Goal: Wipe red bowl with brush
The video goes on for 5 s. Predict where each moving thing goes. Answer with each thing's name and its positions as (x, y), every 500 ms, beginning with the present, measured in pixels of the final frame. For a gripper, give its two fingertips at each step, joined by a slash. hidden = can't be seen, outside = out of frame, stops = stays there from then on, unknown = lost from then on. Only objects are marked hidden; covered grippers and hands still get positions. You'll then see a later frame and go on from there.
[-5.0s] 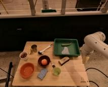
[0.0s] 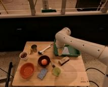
robot's right gripper: (59, 55)/(56, 45) (58, 54)/(55, 44) (57, 53)/(54, 43) (55, 52)/(52, 43) (54, 51)/(51, 42) (54, 51)/(51, 43) (54, 51)/(51, 43) (52, 51)/(48, 42) (49, 51)/(45, 43) (49, 51)/(44, 43) (49, 52)/(44, 44)

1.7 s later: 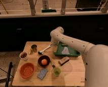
robot's right gripper: (55, 52)/(52, 43) (54, 51)/(51, 42) (54, 51)/(51, 43) (53, 51)/(49, 42) (50, 51)/(46, 43) (49, 51)/(44, 43) (49, 51)/(44, 44) (49, 52)/(44, 45) (49, 52)/(45, 45) (49, 52)/(46, 48) (48, 50)/(48, 49)

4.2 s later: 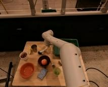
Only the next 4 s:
robot's right gripper: (49, 53)/(45, 46) (49, 52)/(47, 49) (48, 50)/(48, 50) (46, 48)/(45, 48) (45, 47)/(45, 46) (46, 47)/(45, 46) (46, 47)/(46, 47) (47, 48)/(46, 47) (47, 49)/(46, 48)

